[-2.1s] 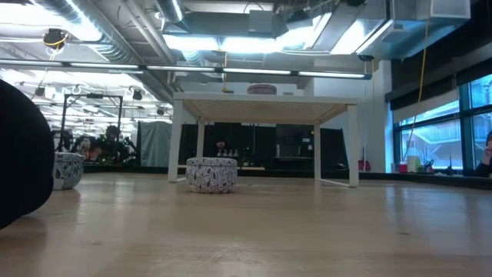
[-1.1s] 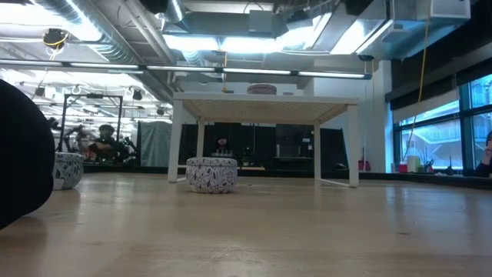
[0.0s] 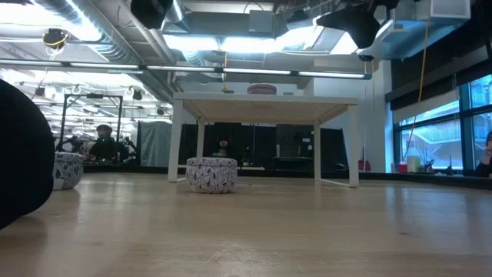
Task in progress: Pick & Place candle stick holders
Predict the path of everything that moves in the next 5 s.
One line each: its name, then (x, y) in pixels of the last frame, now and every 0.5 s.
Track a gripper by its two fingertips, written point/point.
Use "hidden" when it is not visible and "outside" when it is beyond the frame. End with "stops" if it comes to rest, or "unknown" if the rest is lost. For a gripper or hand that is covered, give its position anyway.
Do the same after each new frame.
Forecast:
robot's right gripper: outside/(318, 22) outside/(316, 18) (326, 4)/(328, 47) (350, 73)/(371, 102) (405, 87)/(431, 119) outside outside outside outside outside outside

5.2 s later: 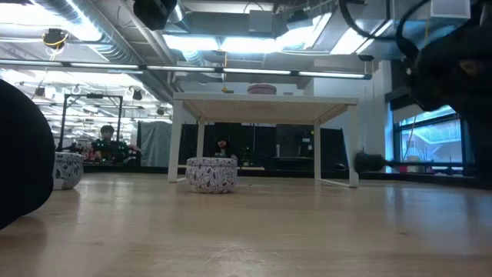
black candlestick holder: (429, 163) (409, 34) hidden hidden hidden hidden hidden (274, 12) (277, 23) (275, 35) (264, 48)
robot's left gripper: outside outside outside outside outside outside outside outside (214, 7)/(214, 7) (211, 18)/(211, 18) (215, 30)/(215, 30)
robot's right gripper: (485, 185)/(486, 185) (360, 35)/(360, 36) outside outside outside outside outside (266, 10)/(266, 10) (265, 23)/(265, 23) (270, 36)/(270, 37) (257, 58)/(257, 59)

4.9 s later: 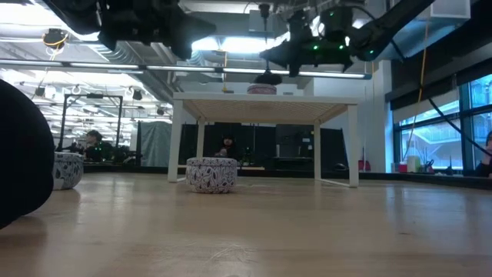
black candlestick holder: (266, 45) (258, 61) (262, 60) (262, 63) stops
robot's left gripper: (214, 27)/(214, 27) (215, 28)/(215, 27) (215, 23)/(215, 23) (214, 17)/(214, 17) (214, 17)/(214, 17) (214, 16)/(214, 16) (214, 14)/(214, 14) (214, 14)/(214, 14) stops
robot's right gripper: (260, 54)/(260, 54) (251, 69)/(251, 70) (255, 68)/(255, 68) (254, 78)/(254, 78) (254, 77)/(254, 77) (251, 77)/(251, 77) (256, 78)/(256, 79) (256, 79)/(256, 79) (254, 79)/(255, 79) (254, 80)/(254, 80) (253, 84)/(254, 84)

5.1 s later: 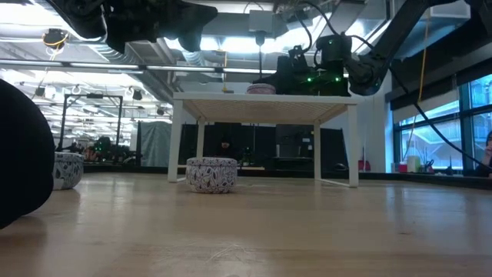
robot's left gripper: (214, 10)/(214, 10) (214, 10)/(214, 10) (214, 10)/(214, 10) (214, 10)/(214, 10) (214, 11)/(214, 11) (214, 11)/(214, 11) (214, 10)/(214, 10) (213, 6)/(213, 6) outside outside outside
robot's right gripper: (253, 85)/(254, 86) (252, 83)/(253, 84) (252, 83)/(253, 85) (250, 83)/(253, 88) (250, 83)/(253, 88) (250, 79)/(256, 86) (251, 79)/(258, 87) (252, 86)/(260, 95) (254, 86)/(262, 94) (278, 65)/(286, 74) (280, 61)/(286, 71)

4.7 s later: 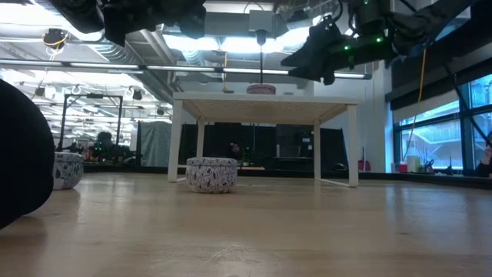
robot's left gripper: outside outside outside outside outside outside outside outside outside (97, 1)/(97, 1) (107, 20)/(107, 19)
robot's right gripper: (281, 64)/(288, 73) (283, 56)/(289, 67) (304, 28)/(303, 43) outside/(307, 7) outside outside outside outside outside outside outside/(251, 36)

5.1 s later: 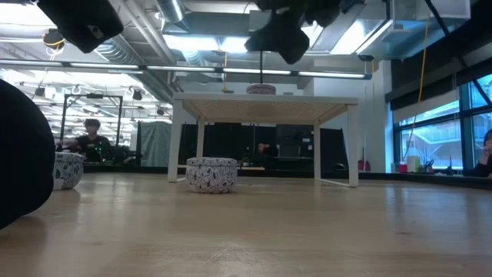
black and white patterned tin: (211, 175) (211, 175) (211, 175) (211, 175) (211, 175) (211, 175) (211, 175) (208, 175) (206, 175) (199, 175) (194, 175)
robot's left gripper: (109, 20)/(109, 20) (110, 18)/(110, 17) (123, 22)/(123, 22) (124, 14)/(124, 14) (126, 8)/(126, 7) (128, 2)/(127, 2) (128, 1)/(128, 1) outside stops
robot's right gripper: (263, 7)/(249, 46) (258, 6)/(238, 40) (241, 66)/(231, 89) (220, 85)/(224, 105) (216, 116)/(223, 128) (212, 139)/(220, 143) (211, 156)/(221, 157) (208, 156)/(220, 155) (205, 156)/(218, 156) (199, 160)/(213, 159) (194, 157)/(204, 164)

